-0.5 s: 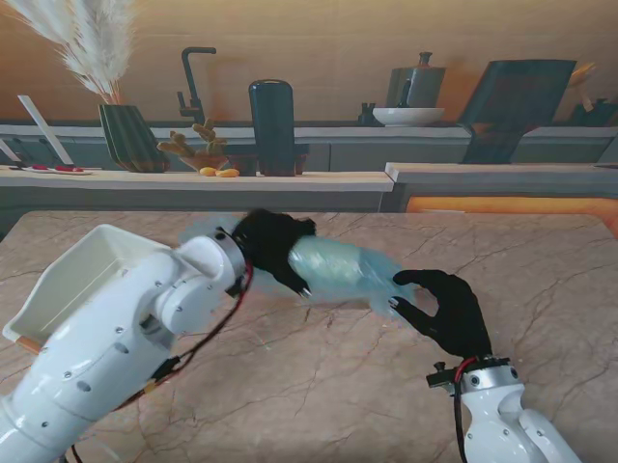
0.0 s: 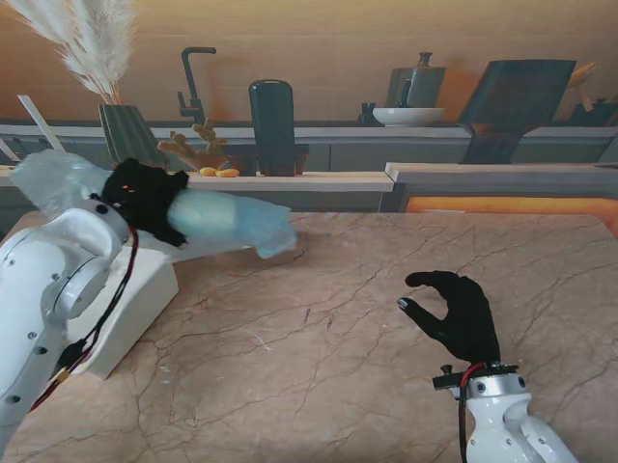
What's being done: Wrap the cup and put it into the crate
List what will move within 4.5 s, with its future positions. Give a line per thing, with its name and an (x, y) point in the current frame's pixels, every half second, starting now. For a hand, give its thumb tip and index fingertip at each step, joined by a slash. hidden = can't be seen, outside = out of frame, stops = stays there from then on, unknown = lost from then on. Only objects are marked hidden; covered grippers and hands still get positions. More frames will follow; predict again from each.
cup wrapped in blue plastic: (178, 211) (152, 245) (125, 278) (100, 311) stops
white plastic crate: (98, 299) (99, 301) (101, 303) (102, 305) (105, 305) stops
left robot hand: (183, 245)/(186, 176) (164, 267)/(160, 213) (144, 289)/(133, 249) (126, 311)/(107, 284) (131, 306)/(113, 274) (140, 298)/(120, 262) (150, 286)/(129, 247) (238, 285)/(227, 240) (270, 315)/(273, 266) (253, 320)/(254, 272)
right robot hand: (400, 302)/(407, 281) (401, 302)/(408, 281) (402, 303)/(409, 282) (404, 303)/(410, 283) (402, 302)/(409, 283) (401, 302)/(408, 283) (397, 304)/(403, 285) (378, 310)/(380, 275) (364, 333)/(358, 281) (367, 341)/(361, 284)

